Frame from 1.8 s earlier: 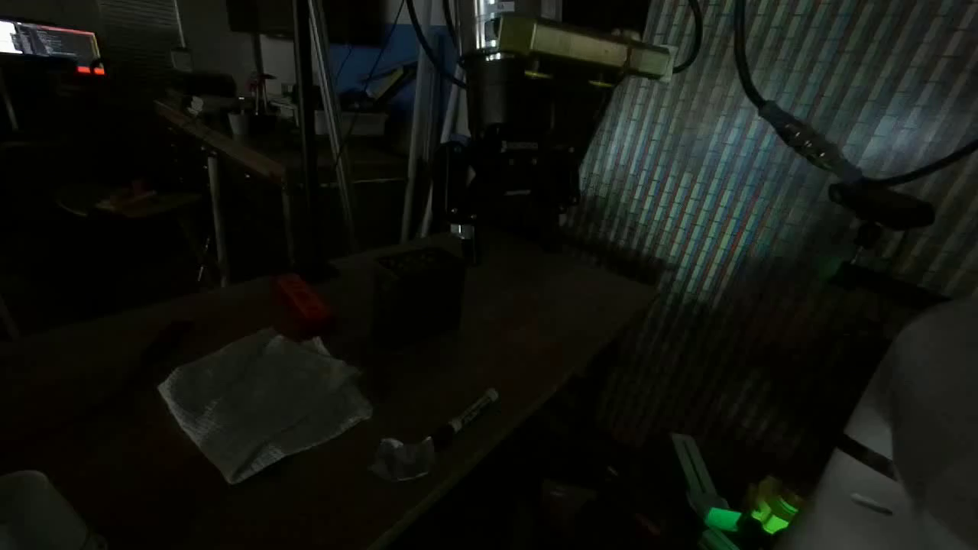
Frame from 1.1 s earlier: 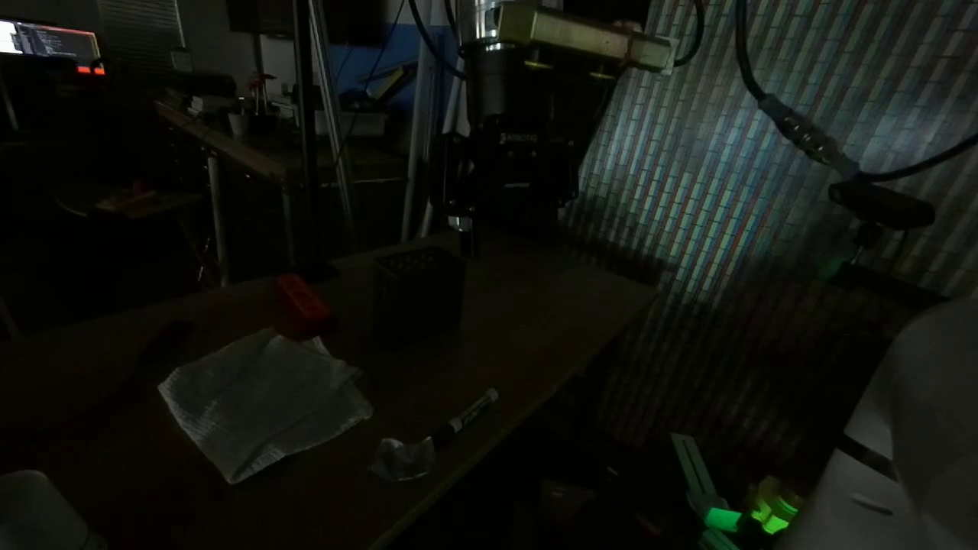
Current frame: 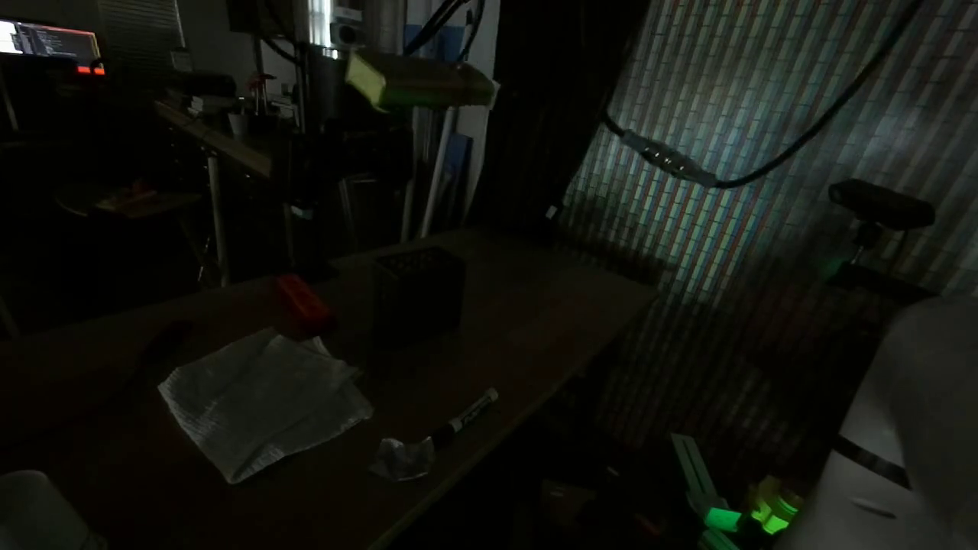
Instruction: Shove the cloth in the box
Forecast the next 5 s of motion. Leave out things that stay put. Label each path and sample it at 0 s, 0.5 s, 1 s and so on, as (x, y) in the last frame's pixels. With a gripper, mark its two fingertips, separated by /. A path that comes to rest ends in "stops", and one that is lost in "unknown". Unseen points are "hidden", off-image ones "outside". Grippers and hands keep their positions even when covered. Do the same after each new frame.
white cloth: (264, 400) (264, 400) (264, 400) (264, 400) (263, 399) (281, 383) (303, 365) (345, 310) (403, 249) (431, 234) (435, 244)
black robot gripper: (306, 255)/(384, 237) (247, 290)/(315, 266) (238, 348)/(300, 315) (261, 399)/(311, 358) (258, 403)/(291, 373) (271, 374)/(293, 354) (287, 341)/(300, 330) (328, 281)/(336, 275) (387, 223)/(395, 218) (417, 214)/(424, 210) (420, 231)/(427, 227)

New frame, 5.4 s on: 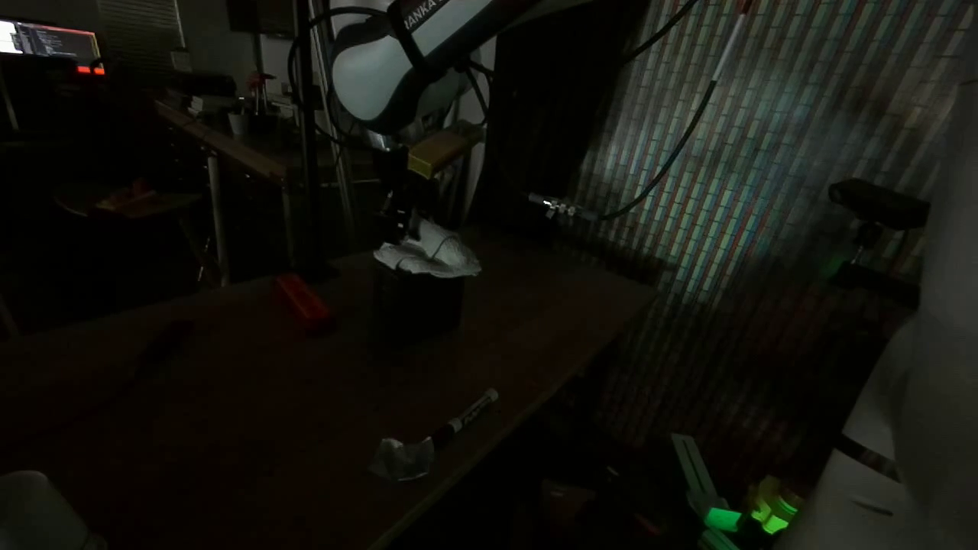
white cloth: (428, 252) (429, 265) (432, 269) (434, 272) (436, 276) (434, 280) (428, 284) (427, 279) (415, 265) (402, 255) (405, 254)
black box: (419, 295) (422, 298) (426, 301) (431, 303) (435, 307) (434, 311) (429, 311) (428, 307) (419, 301) (411, 298) (412, 297)
black robot gripper: (410, 241)/(417, 237) (415, 257)/(423, 253) (417, 261)/(425, 256) (419, 264)/(427, 259) (420, 267)/(427, 262) (417, 272)/(425, 268) (415, 277)/(422, 273) (411, 272)/(418, 269) (394, 262)/(402, 258) (379, 256)/(388, 252) (382, 256)/(391, 251)

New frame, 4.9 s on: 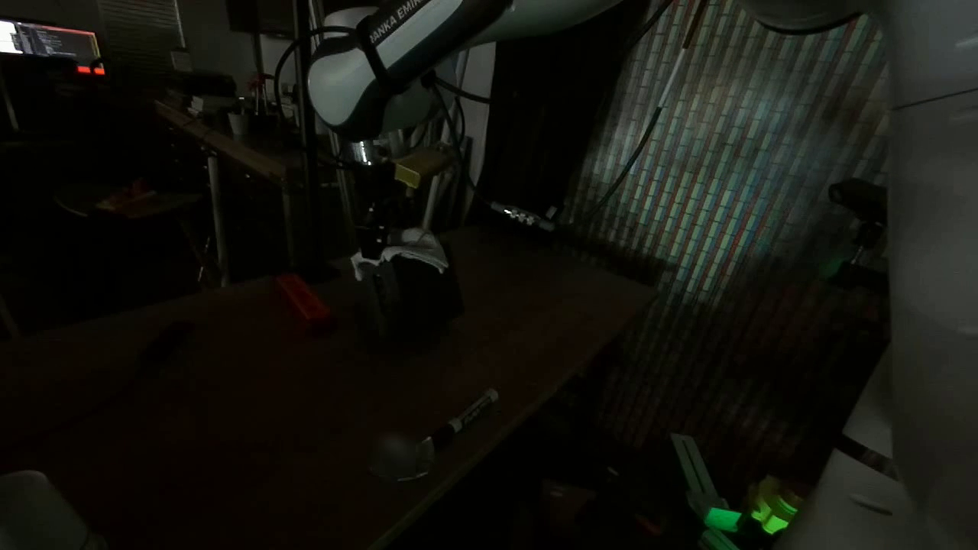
white cloth: (403, 254) (409, 256) (417, 264) stops
black robot gripper: (381, 255)/(390, 251) (385, 258)/(394, 253) (393, 267)/(402, 263) (399, 274)/(409, 268) (408, 263)/(420, 255) (409, 260)/(426, 251) (408, 259)/(426, 250) (405, 255)/(427, 245) (406, 246)/(429, 237) (413, 238)/(431, 232) (417, 236)/(426, 231)

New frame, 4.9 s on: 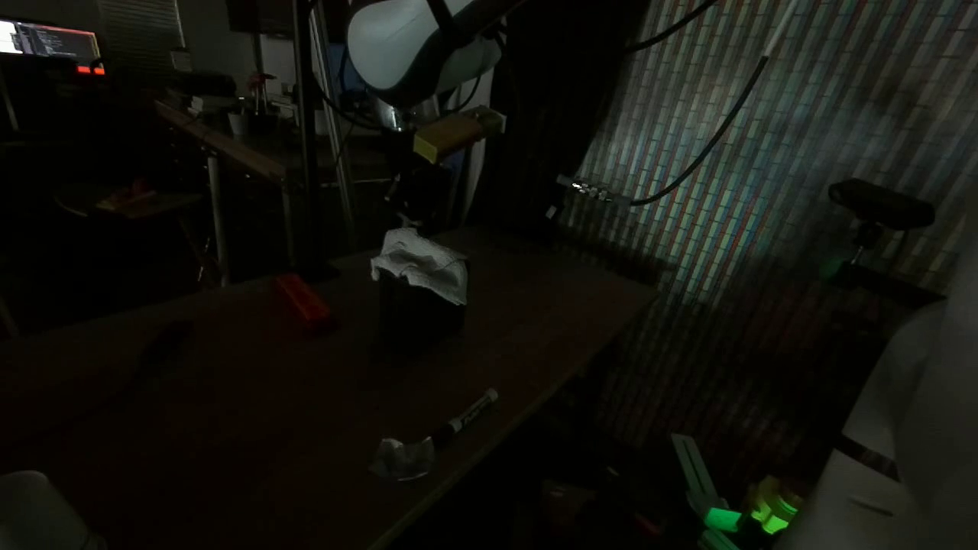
black robot gripper: (417, 234)/(426, 229) (417, 250)/(425, 246) (420, 269)/(428, 264) (420, 273)/(428, 269) (420, 278)/(428, 273) (420, 265)/(428, 261) (420, 242)/(428, 237) (415, 228)/(423, 224) (405, 226)/(413, 222) (395, 224)/(402, 220) (392, 224)/(400, 221)

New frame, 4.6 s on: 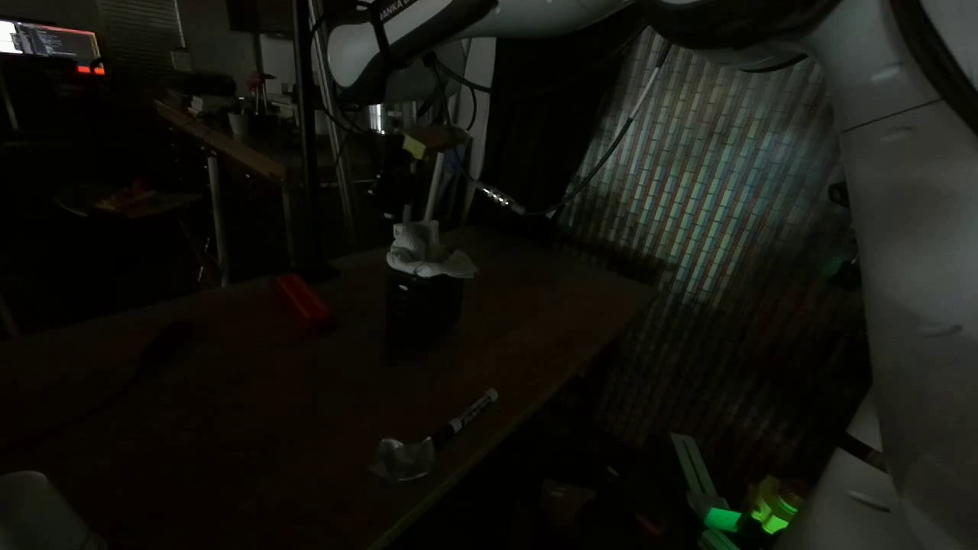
white cloth: (426, 257) (426, 257) (426, 257) (427, 257) (428, 257) (429, 257) (430, 258) (431, 260) (429, 268) (425, 281) (425, 281)
black robot gripper: (393, 223)/(400, 220) (392, 225)/(400, 222) (392, 227)/(399, 223) (393, 228)/(401, 225) (398, 230)/(406, 227) (404, 232)/(412, 229) (408, 245)/(416, 242) (408, 251)/(416, 247) (410, 273)/(417, 270) (413, 293)/(420, 290) (414, 285)/(421, 282)

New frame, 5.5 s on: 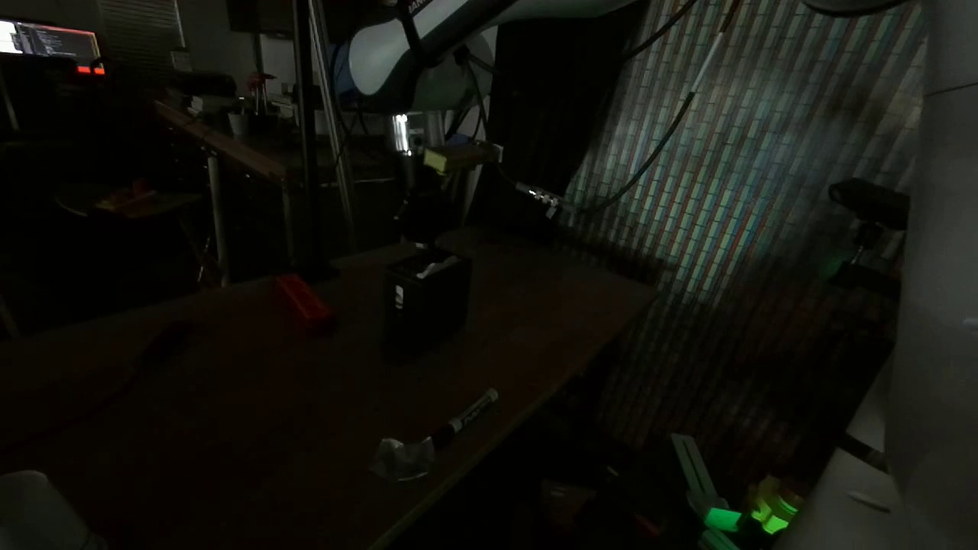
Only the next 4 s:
white cloth: (425, 281) (426, 283) (426, 284) (426, 290) (424, 300) stops
black robot gripper: (422, 251)/(429, 247) (427, 259)/(434, 256) (431, 266)/(438, 263) (427, 278)/(434, 274) (420, 297)/(428, 294) (413, 295)/(421, 292) (415, 279)/(423, 276) (421, 266)/(428, 263) (426, 254)/(434, 251)

